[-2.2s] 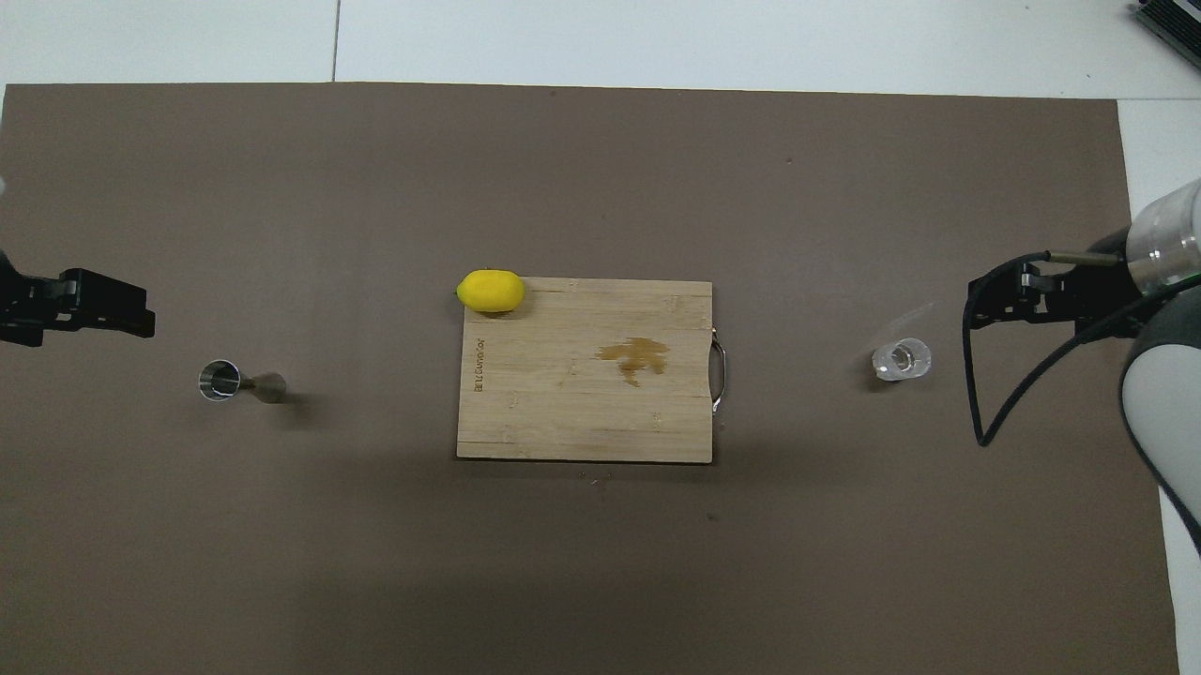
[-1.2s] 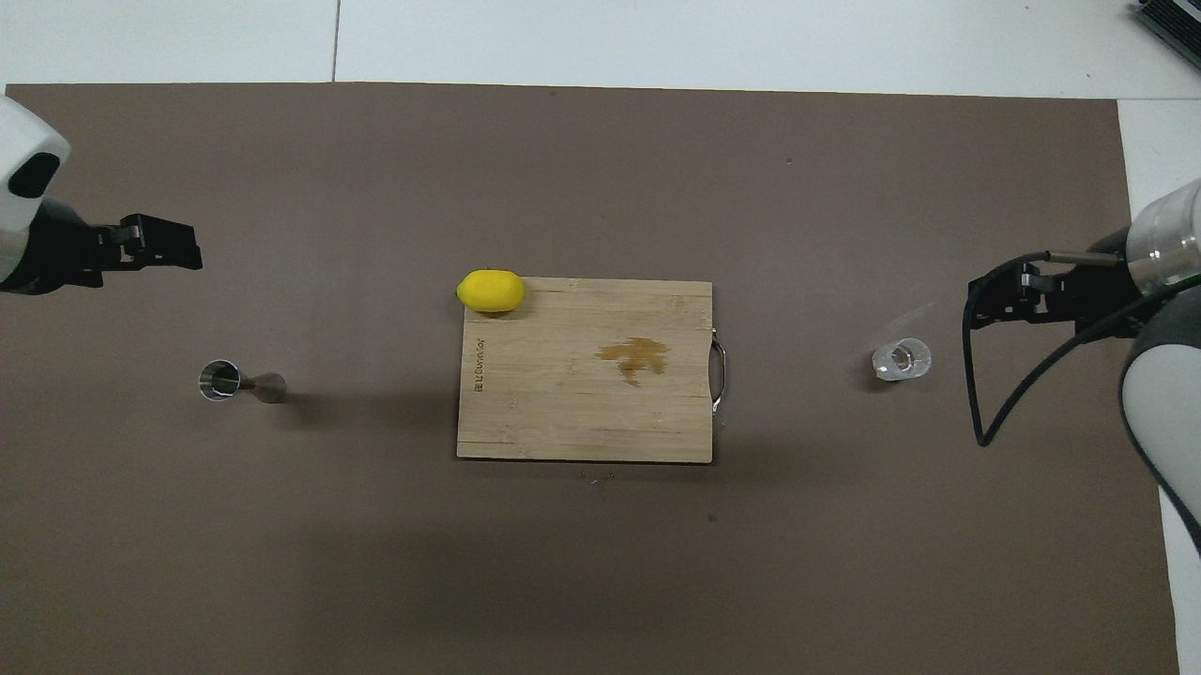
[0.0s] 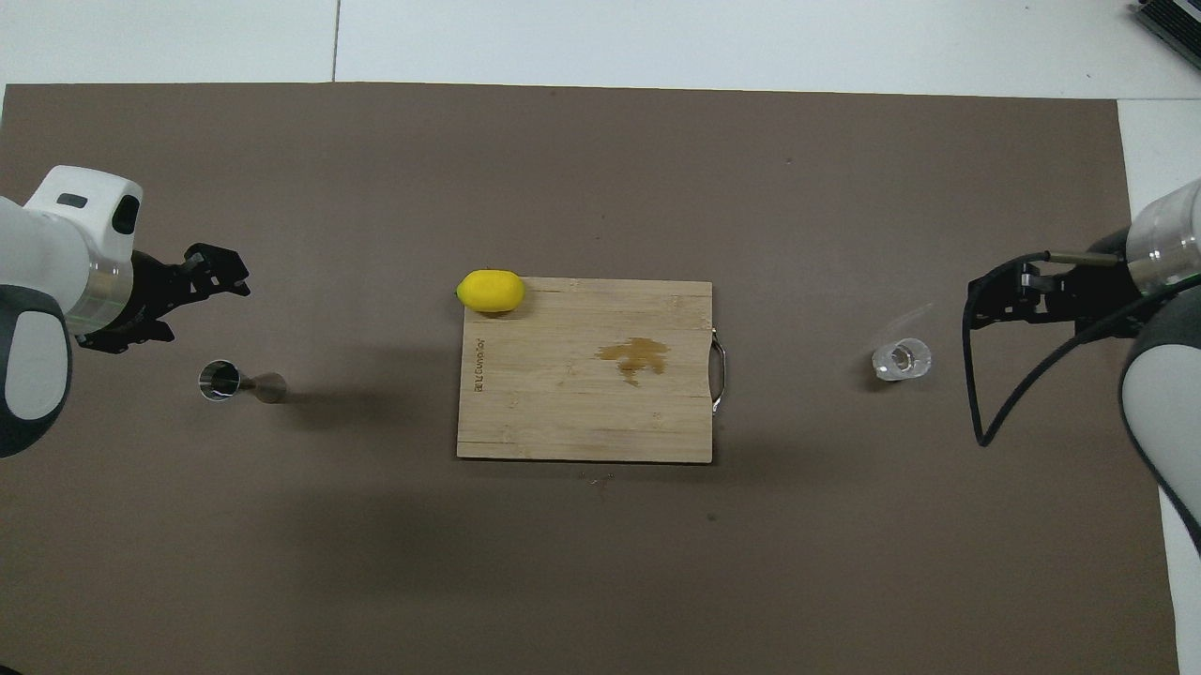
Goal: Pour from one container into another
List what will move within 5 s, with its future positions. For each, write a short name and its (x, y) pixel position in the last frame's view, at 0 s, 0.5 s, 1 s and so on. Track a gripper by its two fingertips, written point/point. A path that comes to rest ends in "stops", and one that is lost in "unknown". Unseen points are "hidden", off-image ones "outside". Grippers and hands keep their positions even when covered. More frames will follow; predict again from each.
robot's left gripper: (240, 288)/(169, 330) (231, 314)/(156, 343) (142, 343)/(98, 344) (95, 378)/(95, 345) (97, 431)/(112, 363) (163, 435)/(168, 367) (194, 428)/(197, 356) (217, 414)/(220, 342) stops

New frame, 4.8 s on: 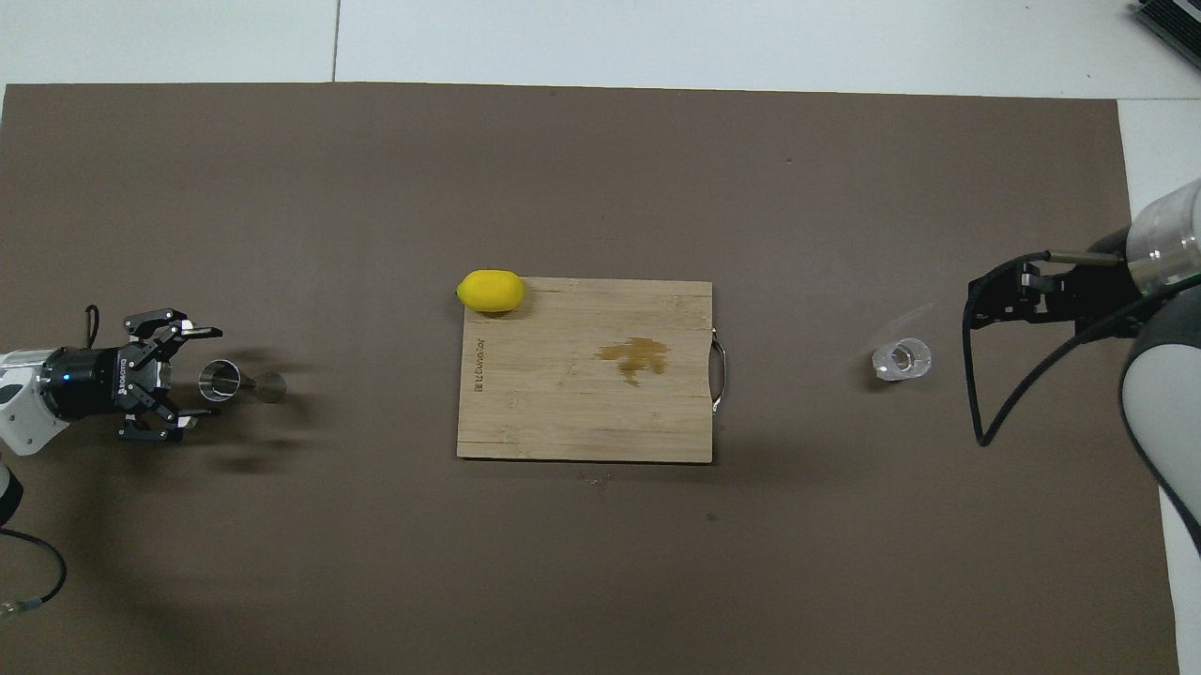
metal jigger: (242, 384) (242, 384) (242, 381) (242, 379) (242, 376) (258, 371) (299, 356) (356, 332) (430, 326) (500, 338) (551, 331)
robot's left gripper: (214, 408)/(216, 334) (224, 404)/(226, 337) (229, 394)/(231, 345) (232, 389)/(233, 349) (232, 387)/(234, 347) (252, 384)/(255, 343) (285, 369)/(288, 327) (343, 348)/(347, 304) (439, 334)/(439, 290) (510, 347)/(504, 305) (562, 330)/(548, 290)

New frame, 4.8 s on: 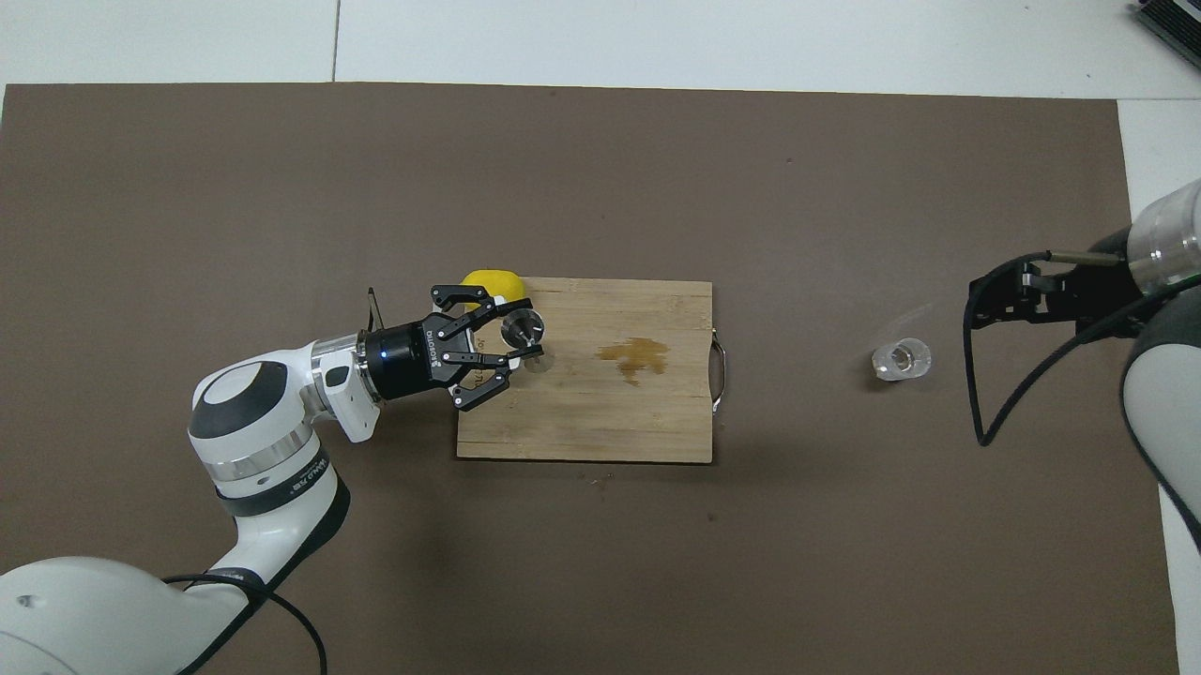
metal jigger: (527, 337) (576, 325) (625, 343) (642, 349) (642, 349) (641, 350) (639, 357) stops
robot's left gripper: (539, 343)/(529, 302) (595, 329)/(578, 292) (657, 355)/(637, 318) (662, 352)/(641, 316) (664, 354)/(644, 319) (663, 355)/(644, 320) (662, 358)/(641, 322) (651, 389)/(616, 328) (641, 395)/(607, 335) (600, 398)/(566, 338) (538, 415)/(510, 352)
robot's right gripper: (1076, 331)/(976, 318) (1077, 331)/(976, 318) (1078, 331)/(978, 316) (1078, 334)/(991, 292) (1025, 336)/(975, 271) (999, 337)/(975, 268) (966, 367)/(954, 303) (937, 394)/(928, 333) (912, 399)/(907, 342) (896, 383)/(896, 328) (883, 375)/(884, 332)

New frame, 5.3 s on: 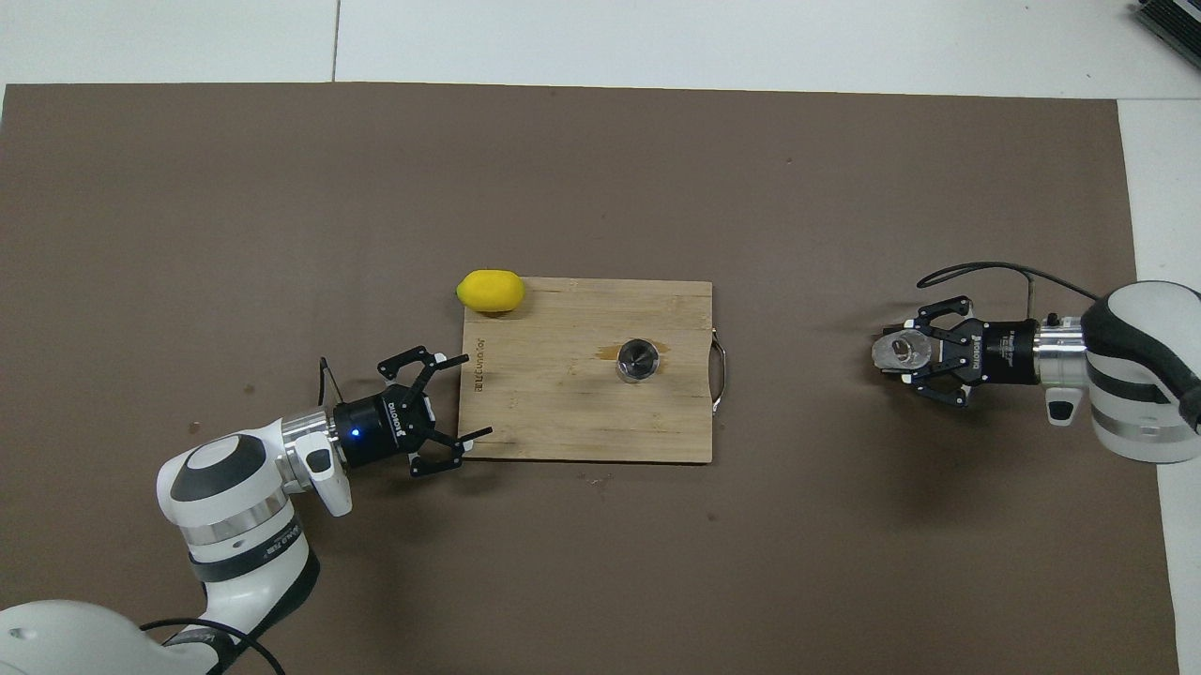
small clear glass: (903, 351) (859, 331) (820, 332) (769, 337) (722, 337) (677, 336) (659, 356) (659, 362) hidden hidden hidden
robot's left gripper: (490, 422)/(468, 357) (395, 442)/(385, 374) (250, 444)/(255, 375) (145, 414)/(164, 341) (126, 403)/(137, 322) (129, 444)/(106, 367) (152, 459)/(88, 407) (156, 438)/(60, 411) (172, 373)/(79, 350) (177, 368)/(85, 347) (188, 347)/(90, 333)
robot's right gripper: (881, 369)/(882, 335) (843, 347)/(845, 311) (803, 354)/(802, 316) (763, 364)/(756, 324) (721, 367)/(712, 328) (686, 362)/(678, 323) (679, 374)/(666, 336) (691, 374)/(674, 338) stops

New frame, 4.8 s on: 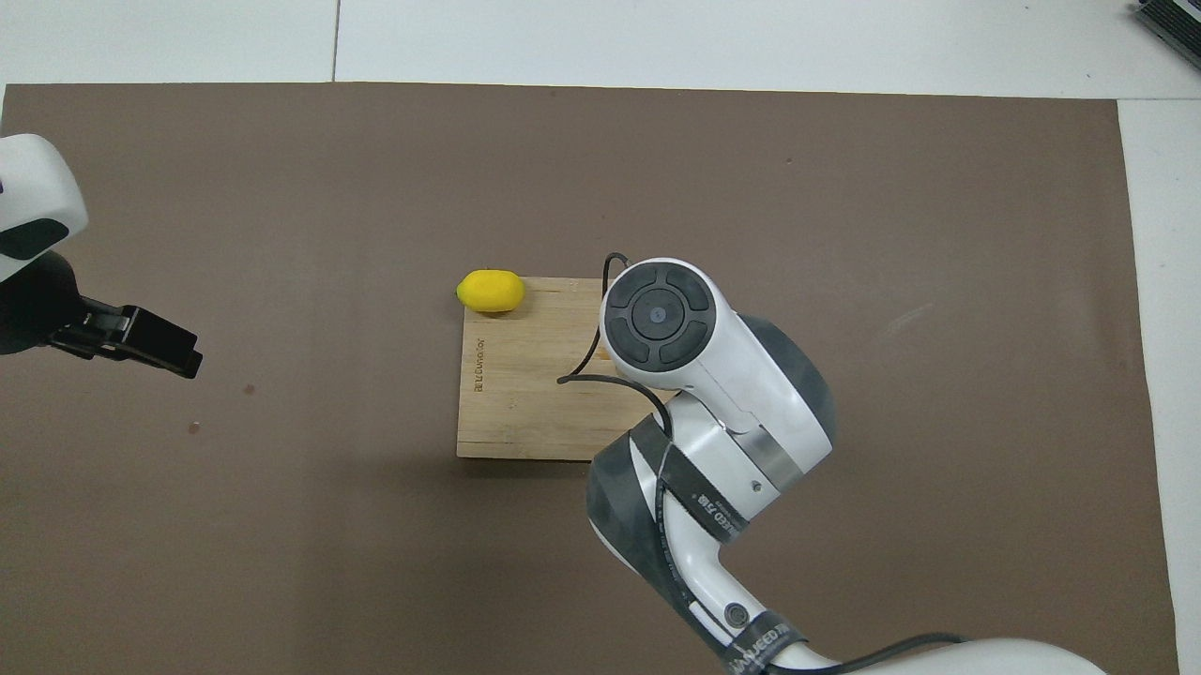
small clear glass: hidden (662, 352) (680, 339) (764, 317) (847, 330) (898, 349) (906, 361) stops
robot's left gripper: (188, 364)/(91, 347) (196, 325)/(93, 310) (185, 311)/(80, 298) (148, 305)/(41, 298) (155, 309)/(50, 301) stops
robot's right gripper: (693, 370)/(675, 335) (684, 369)/(670, 332) (686, 363)/(677, 325) (757, 345)/(751, 308) (833, 351)/(828, 315) (893, 373)/(887, 339) (892, 387)/(884, 347) (942, 403)/(931, 339) (1002, 403)/(966, 342) (985, 357)/(913, 331) (1036, 324)/(944, 307)

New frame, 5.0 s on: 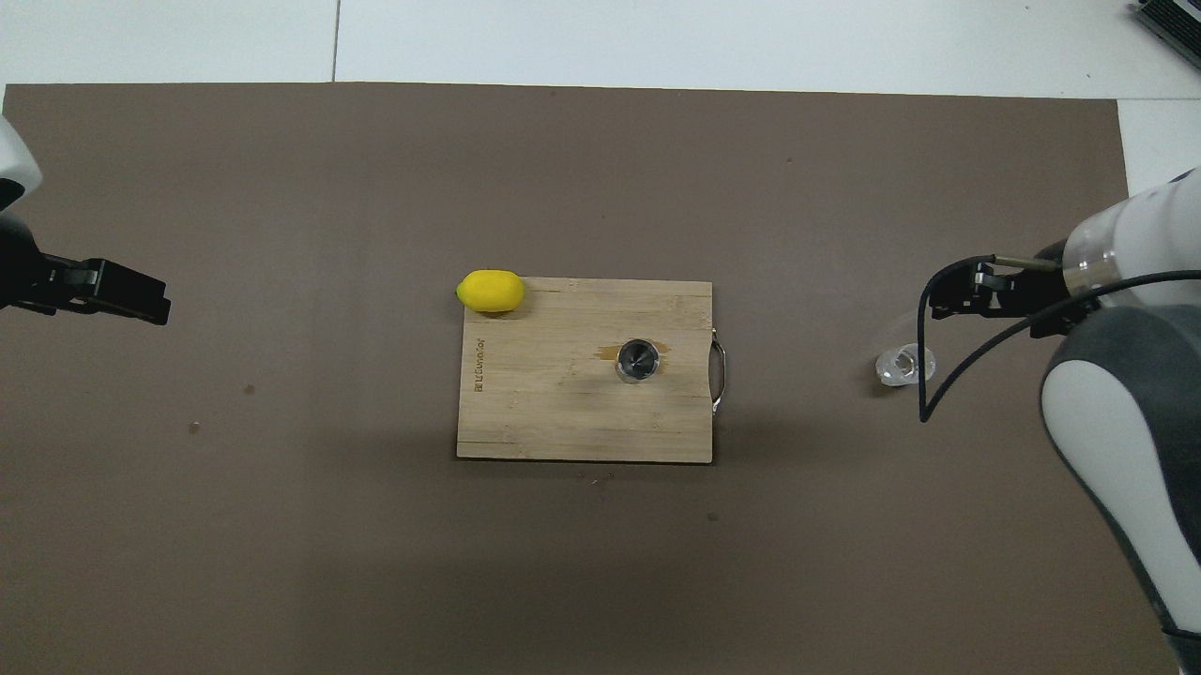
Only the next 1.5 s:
robot's right gripper: (1029, 326)/(938, 309) (1117, 308)/(1012, 293) (1127, 316)/(1022, 308) (1107, 333)/(1004, 327)

